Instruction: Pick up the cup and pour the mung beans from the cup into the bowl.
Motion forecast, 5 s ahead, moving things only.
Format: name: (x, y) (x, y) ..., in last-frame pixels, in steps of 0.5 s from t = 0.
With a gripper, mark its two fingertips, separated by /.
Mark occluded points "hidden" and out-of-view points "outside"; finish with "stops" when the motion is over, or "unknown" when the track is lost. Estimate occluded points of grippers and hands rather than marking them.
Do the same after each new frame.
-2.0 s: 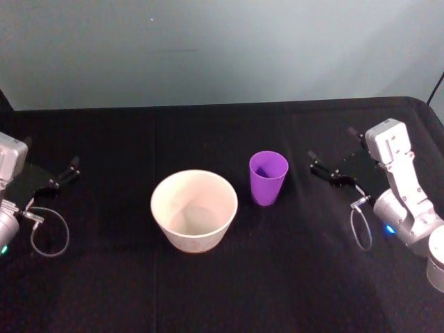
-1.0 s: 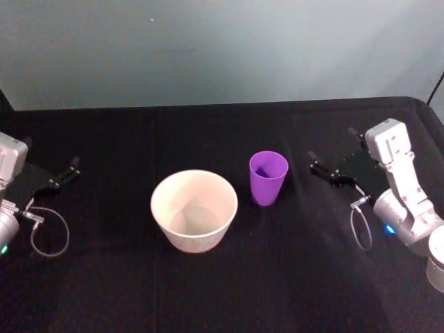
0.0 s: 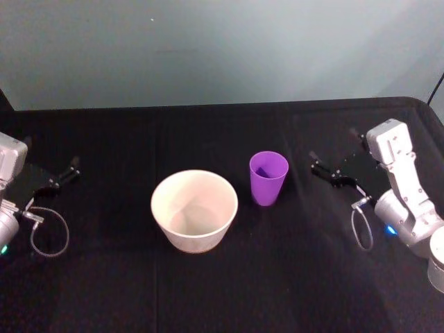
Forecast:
purple cup: (267, 178) (267, 178) (267, 178) (267, 178) (267, 178) (267, 178) (267, 178) (267, 178) (265, 178) (270, 169) (277, 158)
robot's right gripper: (313, 158)/(350, 135) (327, 177)/(363, 155) (298, 207)/(326, 180) (271, 206)/(299, 180) (258, 193)/(288, 169) (254, 187)/(284, 164) (250, 186)/(279, 164) (248, 185)/(277, 163) (250, 182)/(273, 165) (251, 181)/(273, 164) (264, 161)/(288, 142)

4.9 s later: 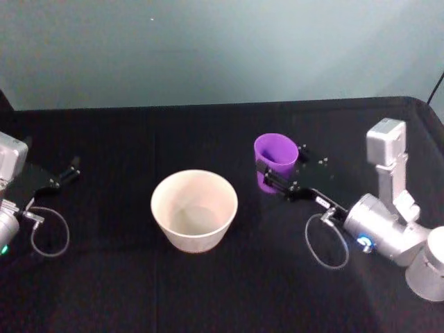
purple cup: (275, 162) (287, 138) (295, 125) stops
robot's right gripper: (259, 168)/(282, 150) (279, 133)/(304, 114) stops

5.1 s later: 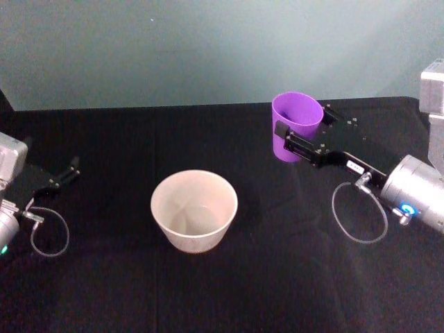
purple cup: (295, 126) (295, 126) (295, 126) (295, 126) (295, 126) (293, 125) (289, 123) (274, 133) (258, 142) (250, 151) (247, 159)
mung beans: hidden hidden hidden hidden hidden hidden hidden hidden (258, 150) (256, 154) (253, 161)
robot's right gripper: (278, 130)/(303, 111) (278, 130)/(303, 111) (278, 130)/(303, 111) (278, 130)/(303, 111) (278, 130)/(303, 111) (278, 130)/(303, 111) (273, 126)/(297, 108) (244, 133)/(269, 112) (238, 154)/(259, 123) (239, 170)/(253, 135) (240, 176)/(249, 141)

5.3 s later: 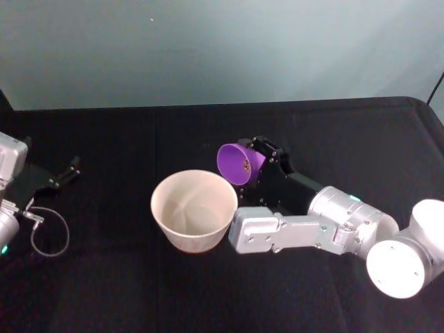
purple cup: (245, 164) (244, 163) (241, 163) (241, 158) (241, 153) (240, 151) (236, 153) (231, 154) (231, 153) (230, 152) (228, 148)
mung beans: (250, 166) (245, 169) (239, 172) (235, 170) (232, 166) (229, 167) (223, 173) (213, 184) (200, 205) (195, 216) (194, 219)
robot's right gripper: (238, 178)/(244, 144) (235, 179)/(239, 147) (232, 180)/(232, 150) (235, 176)/(231, 147) (235, 170)/(231, 142) (235, 170)/(229, 142) (229, 172)/(221, 144) (227, 171)/(219, 145) (227, 170)/(217, 147) (228, 171)/(216, 150) (228, 163)/(212, 147)

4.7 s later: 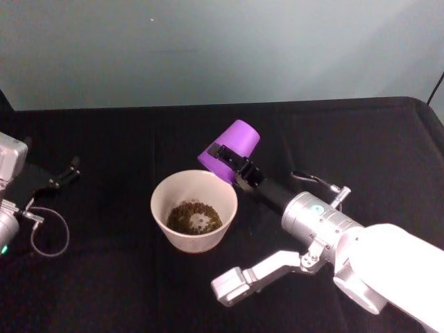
purple cup: (230, 151) (232, 146) (247, 140) (272, 135) (291, 139) (288, 150) (285, 159) (282, 166) (276, 179) (272, 188) (272, 191)
robot's right gripper: (228, 166)/(214, 149) (230, 160)/(216, 143) (235, 157)/(229, 132) (260, 148)/(277, 115) (275, 151)/(295, 128) (274, 159)/(293, 138) (276, 158)/(295, 137) (268, 176)/(286, 153) (261, 187)/(277, 168) (260, 193)/(275, 174) (259, 197)/(274, 177)

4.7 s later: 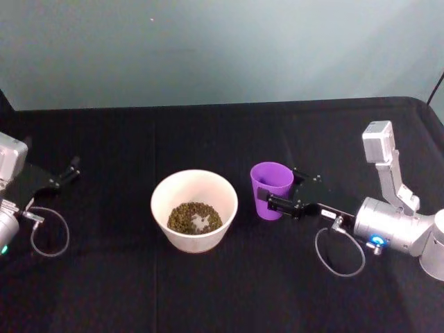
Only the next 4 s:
robot's right gripper: (260, 195)/(275, 176) (259, 197)/(274, 177) (257, 201)/(278, 174) (257, 201)/(278, 174) (273, 170)/(297, 144) (309, 136)/(347, 117) (323, 145)/(366, 125) stops

